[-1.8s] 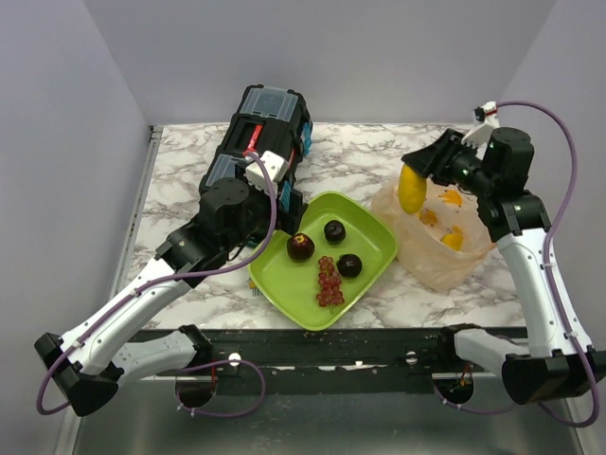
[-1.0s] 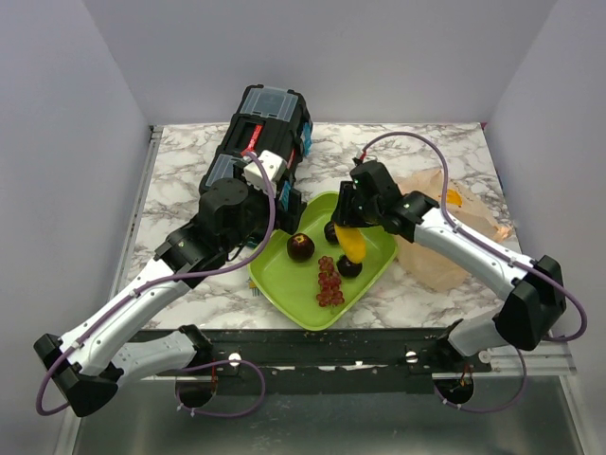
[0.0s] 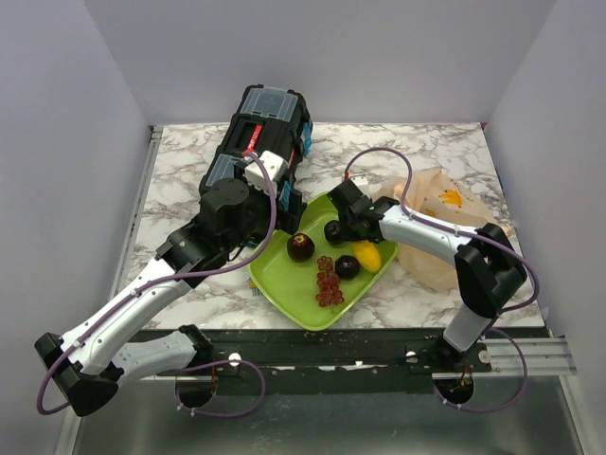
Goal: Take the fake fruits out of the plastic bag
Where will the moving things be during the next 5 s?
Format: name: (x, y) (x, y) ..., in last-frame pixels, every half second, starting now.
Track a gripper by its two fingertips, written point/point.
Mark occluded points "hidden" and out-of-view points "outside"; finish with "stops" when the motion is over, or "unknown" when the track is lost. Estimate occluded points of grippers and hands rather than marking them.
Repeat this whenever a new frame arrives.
translucent orange plastic bag: (443, 228) (441, 228) (440, 228) (438, 230) (434, 236) (432, 240) (433, 230) (435, 222) stops
robot's left gripper: (272, 185)/(306, 203) (274, 186)/(308, 204) (305, 202)/(332, 218) (380, 194)/(408, 205) (388, 213)/(402, 218) (385, 228)/(385, 228) (391, 200)/(391, 200) (385, 209)/(385, 209) (390, 211)/(390, 211) stops
robot's right gripper: (348, 235)/(363, 233) (350, 217)/(372, 215) (412, 204)/(433, 210) (431, 232)/(436, 236) (407, 261)/(409, 264) (413, 277)/(419, 287) (417, 229)/(431, 243) (434, 233)/(451, 251) (439, 214)/(451, 228) (446, 210)/(459, 223) (446, 218)/(463, 234)

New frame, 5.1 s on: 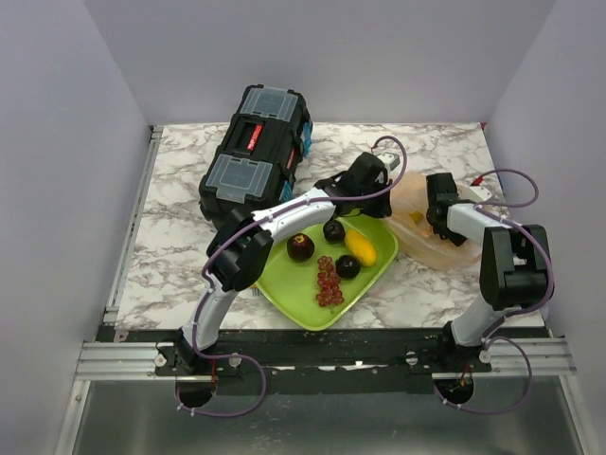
round yellow citrus fruit: hidden hidden hidden hidden hidden hidden hidden (446, 210) (441, 212) (441, 213) (436, 199)
translucent orange plastic bag: (435, 220) (437, 218) (439, 214) (443, 214) (444, 213) (444, 212) (445, 210) (444, 211) (441, 211) (438, 212) (434, 212)
robot's left gripper: (391, 213)/(391, 213) (393, 210)/(393, 210) (393, 210)/(393, 210) (396, 215)/(396, 215) (399, 218)/(399, 218) (398, 218)/(398, 218) (396, 217)/(396, 217) (395, 216)/(395, 216) (394, 215)/(394, 215) (388, 214)/(393, 215) (359, 193)/(381, 200)
robot's right gripper: (445, 221)/(463, 238) (447, 215)/(466, 230) (453, 210)/(459, 214) (449, 206)/(460, 216) (450, 205)/(462, 214) (449, 186)/(470, 199) (448, 191)/(470, 204) (444, 198)/(463, 209) (436, 198)/(452, 209) (440, 195)/(457, 207) (424, 181)/(441, 191)

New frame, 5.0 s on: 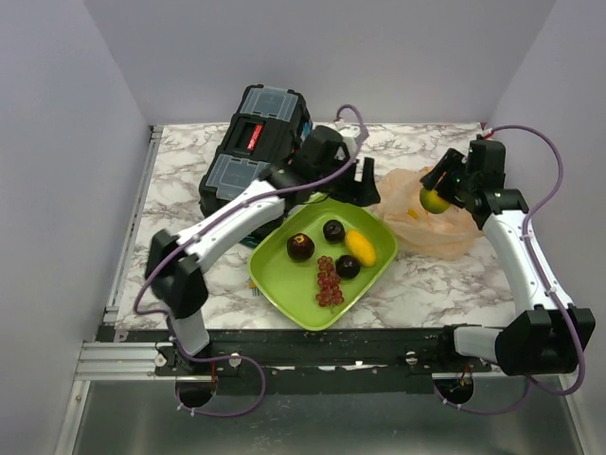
round yellow citrus fruit: (436, 199) (338, 246) (307, 283) (311, 292) (307, 291) (307, 300) stops
robot's left gripper: (358, 192)/(379, 199) (272, 167)/(302, 181) (251, 168)/(285, 183) (255, 168)/(289, 183) (255, 168)/(288, 182) (279, 173)/(310, 190) (375, 181)/(400, 193) (388, 195)/(410, 204) (392, 197)/(392, 197) (385, 198)/(385, 198) (383, 199)/(383, 199)
robot's right gripper: (423, 181)/(440, 191) (318, 236)/(336, 237) (288, 275)/(306, 272) (290, 286)/(314, 280) (295, 257)/(325, 253) (411, 189)/(431, 202) (427, 221)/(432, 225) (409, 251)/(412, 254) (423, 217)/(427, 222) (424, 203)/(432, 212) (412, 193)/(424, 206)

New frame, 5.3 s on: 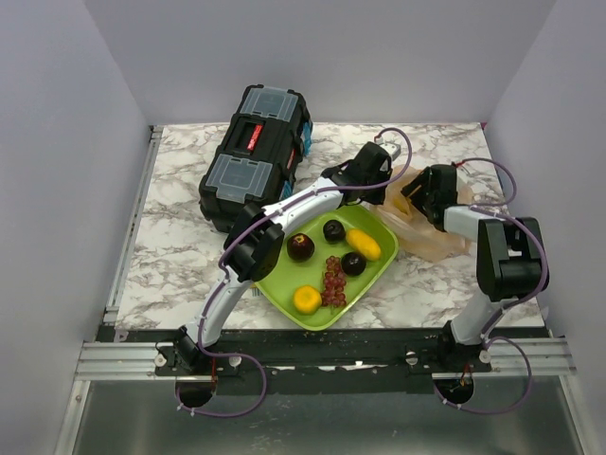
yellow mango: (406, 208) (408, 208) (416, 209) (421, 211) (424, 210) (430, 202) (417, 206) (368, 234) (320, 262) (319, 265) (313, 270)
robot's left gripper: (383, 198)/(383, 198) (383, 198)/(383, 198) (383, 198)/(383, 198) (382, 200)/(382, 200) (382, 200)/(382, 200) (384, 201)/(386, 203) (373, 177)/(391, 184) (304, 174)/(328, 190) (262, 166)/(293, 183) stops
robot's right gripper: (405, 189)/(421, 203) (404, 189)/(415, 198) (413, 198)/(428, 207) (412, 202)/(432, 213) (416, 205)/(428, 212) (428, 199)/(442, 207) (424, 196)/(438, 203) (346, 238)/(360, 238) (311, 268)/(325, 265) (311, 270)/(325, 265) (304, 277)/(321, 271)

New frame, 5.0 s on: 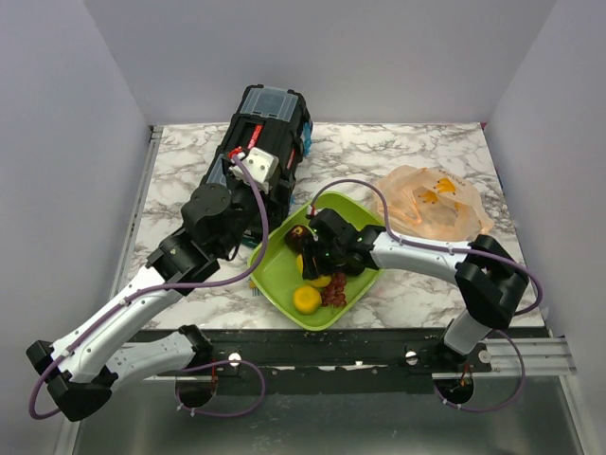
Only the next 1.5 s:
robot's left gripper: (262, 164)/(294, 181) (260, 164)/(293, 180) (233, 159)/(271, 174) (134, 176)/(181, 188)
robot's right gripper: (304, 277)/(321, 270) (304, 260)/(330, 252) (354, 210)/(389, 207) (452, 197)/(485, 199)

